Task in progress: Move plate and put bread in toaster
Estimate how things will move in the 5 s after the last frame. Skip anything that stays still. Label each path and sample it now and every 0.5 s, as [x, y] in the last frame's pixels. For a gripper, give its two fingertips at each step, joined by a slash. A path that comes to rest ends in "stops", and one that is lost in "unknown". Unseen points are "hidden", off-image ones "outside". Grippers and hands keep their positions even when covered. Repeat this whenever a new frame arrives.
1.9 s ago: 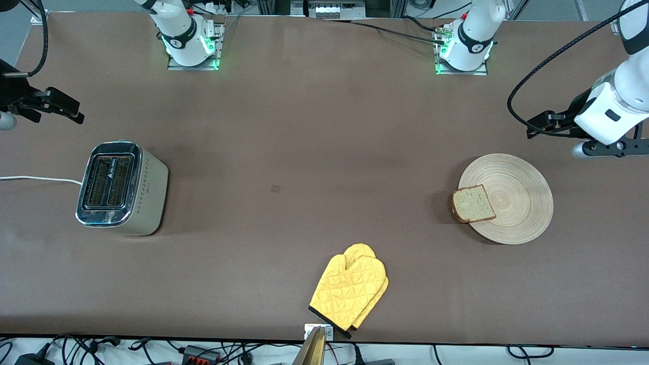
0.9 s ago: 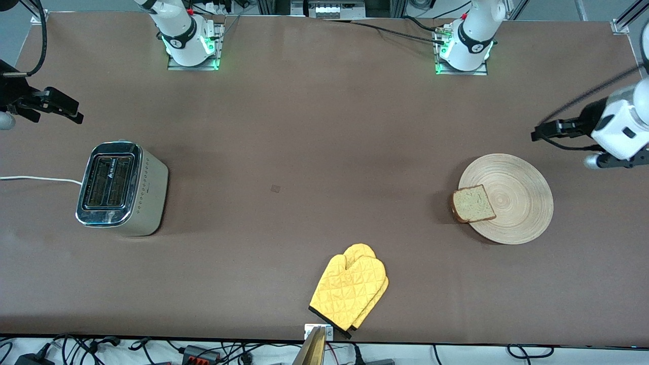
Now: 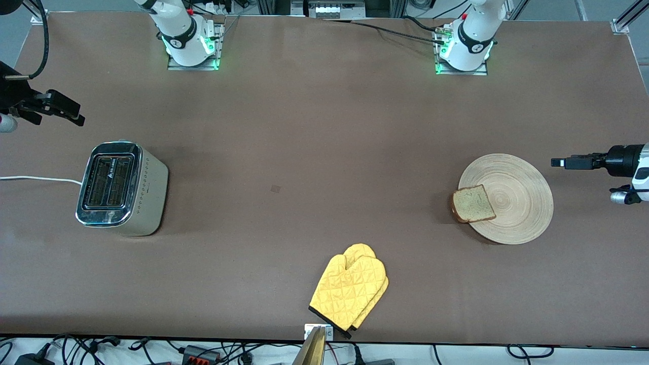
round wooden plate: [506, 199] [506, 199] [506, 199] [506, 199] [503, 199] [493, 201] [478, 200] [443, 194] [385, 190] [337, 190] [312, 191]
slice of bread: [473, 204] [473, 204] [473, 204] [473, 204] [471, 204] [461, 208] [443, 207] [405, 197] [346, 190] [298, 192] [275, 197]
robot's left gripper: [552, 162]/[570, 159] [550, 166]/[563, 163] [555, 175]/[564, 171] [552, 188]/[560, 185] [531, 191]/[540, 187] [523, 186]/[526, 185] [513, 184]/[513, 184] [482, 182]/[482, 182] [423, 180]/[423, 181] [373, 178]/[373, 179] [348, 178]/[349, 178]
robot's right gripper: [42, 121]/[81, 123] [43, 121]/[82, 122] [43, 121]/[82, 122] [43, 121]/[82, 122] [43, 121]/[83, 122] [42, 121]/[82, 122] [49, 123]/[88, 123] [53, 125]/[92, 125] [58, 132]/[96, 131] [66, 139]/[104, 139] [104, 158]/[138, 156]

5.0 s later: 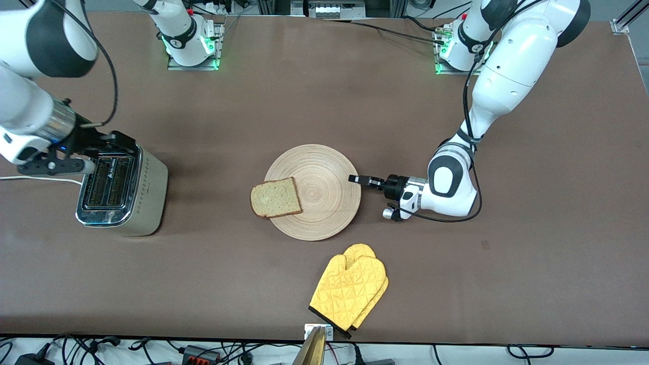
round wooden plate: [312, 192] [307, 189] [301, 186] stops
slice of bread: [276, 198] [272, 193] [268, 189] [267, 188] [267, 188] [267, 188] [267, 188] [267, 188] [260, 192] [210, 188] [128, 164]
robot's left gripper: [349, 178]/[350, 178] [336, 172]/[337, 173] [334, 171]/[342, 173] [378, 173]/[383, 175] [449, 168]/[457, 172] [525, 148]/[544, 154] [534, 122]/[569, 129] [508, 116]/[547, 119] [531, 137]/[570, 138] [545, 142]/[585, 141] [550, 145]/[589, 144]
robot's right gripper: [99, 156]/[133, 154] [150, 182]/[181, 178] [176, 193]/[205, 189] [203, 196]/[228, 194] [221, 195]/[244, 194] [232, 192]/[252, 191] [238, 192]/[254, 191] [246, 191]/[252, 191] [251, 195]/[253, 195] [207, 190]/[210, 189] [101, 159]/[104, 159]

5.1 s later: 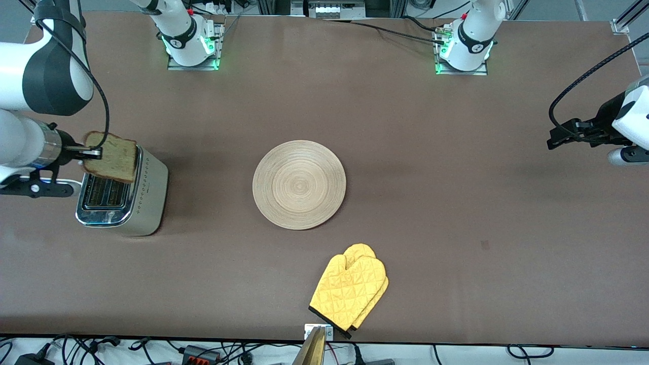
slice of bread: [110, 157] [100, 167] [103, 176] [106, 177] [111, 177] stops
robot's left gripper: [550, 146]/[588, 144] [549, 145]/[588, 144] [550, 145]/[588, 143] [551, 144]/[589, 142] [549, 140]/[588, 140] [547, 138]/[586, 139] [545, 135]/[584, 136] [544, 134]/[583, 135] stops
robot's right gripper: [86, 154]/[89, 154] [79, 166]/[83, 166] [80, 175]/[84, 175] [85, 178]/[88, 178] [97, 180]/[101, 180] [106, 182]/[114, 182] [67, 174]/[104, 178] [43, 171]/[84, 177] [45, 169]/[85, 174] [28, 162]/[67, 166] [33, 155]/[72, 158]

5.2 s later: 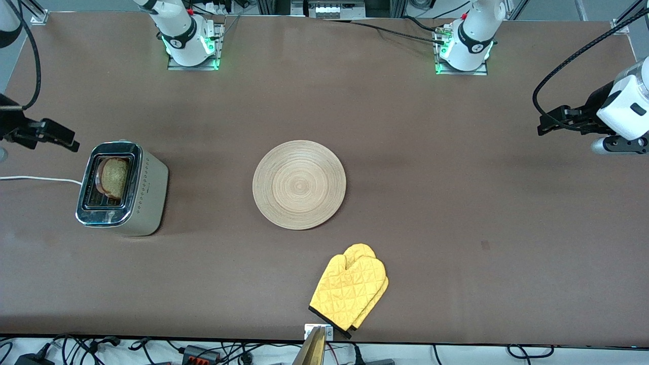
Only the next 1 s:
robot's right gripper: [36, 146]/[75, 149] [43, 127]/[81, 129] [43, 125]/[82, 127]

